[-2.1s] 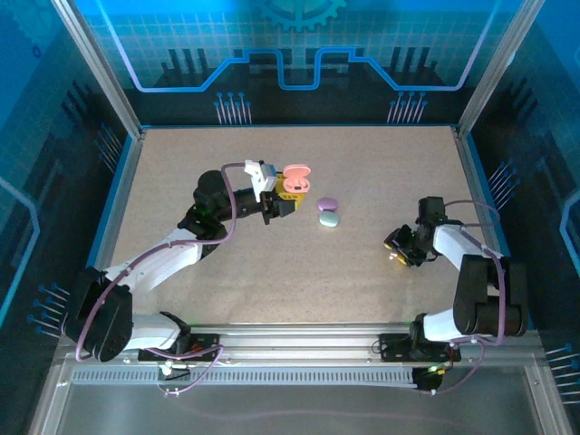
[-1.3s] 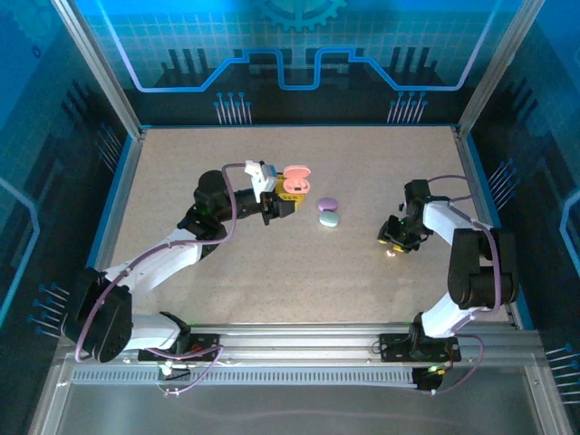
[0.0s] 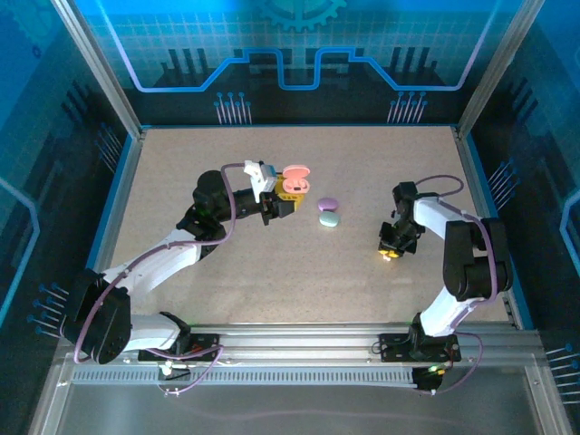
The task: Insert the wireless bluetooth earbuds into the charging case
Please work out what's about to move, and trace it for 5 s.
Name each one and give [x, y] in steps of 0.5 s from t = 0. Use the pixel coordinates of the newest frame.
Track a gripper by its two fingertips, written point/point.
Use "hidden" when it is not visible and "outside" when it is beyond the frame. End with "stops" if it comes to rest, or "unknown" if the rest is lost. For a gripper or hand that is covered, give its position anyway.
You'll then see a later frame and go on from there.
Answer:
pink charging case: [295, 179] [293, 178] [291, 177] [291, 177] [291, 176] [290, 175] [299, 180] [305, 183] stops
pink earbud: [386, 257] [365, 253] [348, 249] [347, 249] [342, 233] [329, 201] [327, 187] [316, 188] [307, 190] stops
robot's left gripper: [298, 183]/[303, 194] [295, 179]/[300, 191] [294, 181]/[299, 192] [294, 181]/[299, 192] [293, 180]/[299, 191] [292, 178]/[298, 189] [299, 181]/[305, 192] [306, 185]/[312, 196] stops
robot's right gripper: [383, 252]/[388, 254] [351, 247]/[356, 248] [342, 246]/[349, 246] [343, 248]/[349, 247] [338, 231]/[343, 231] [326, 192]/[328, 195] [328, 180]/[329, 182] [315, 182]/[317, 183] [304, 187]/[307, 188] stops

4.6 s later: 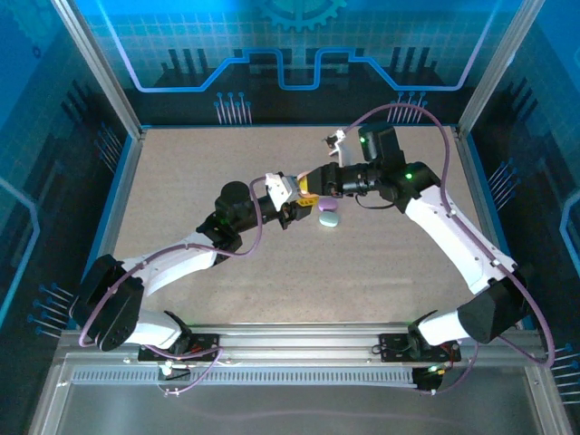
pink charging case: [308, 185] [309, 185] [309, 185] [309, 185] [309, 185] [309, 185] [310, 185] [317, 188] [321, 191] stops
pink earbud: [304, 190] [304, 190] [304, 190] [304, 190] [304, 190] [304, 190] [306, 189] [312, 193] [316, 195] [318, 196] hidden
robot's left gripper: [310, 185]/[317, 197] [310, 186]/[317, 197] [310, 186]/[317, 197] [310, 185]/[317, 196] [310, 185]/[317, 196] [310, 185]/[317, 196] [311, 185]/[317, 196] [319, 190]/[324, 202] [326, 194]/[329, 206] stops
robot's right gripper: [302, 186]/[305, 186] [301, 185]/[305, 185] [301, 185]/[307, 186] [302, 185]/[308, 185] [302, 184]/[309, 185] [304, 182]/[311, 182] [331, 178]/[344, 178] [356, 169]/[369, 178] [337, 168]/[349, 178] [326, 175]/[338, 182] [326, 191]/[332, 197]

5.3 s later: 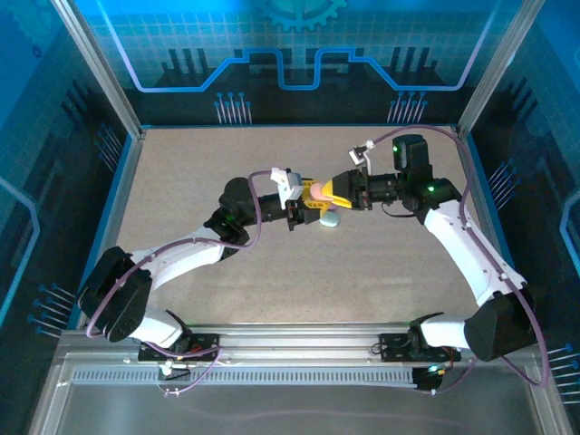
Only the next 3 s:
pink charging case: [323, 192] [324, 190] [332, 216] [322, 245] stops
robot's left gripper: [326, 190]/[329, 202] [323, 187]/[330, 208] [298, 176]/[314, 202] [287, 168]/[308, 193] [284, 168]/[308, 193] [232, 161]/[265, 171] [182, 192]/[214, 190]
robot's right gripper: [323, 191]/[327, 197] [327, 191]/[329, 194] [335, 216]/[338, 220] [322, 241]/[326, 245] [326, 240]/[339, 247] [378, 196]/[402, 198] [374, 207]/[396, 203]

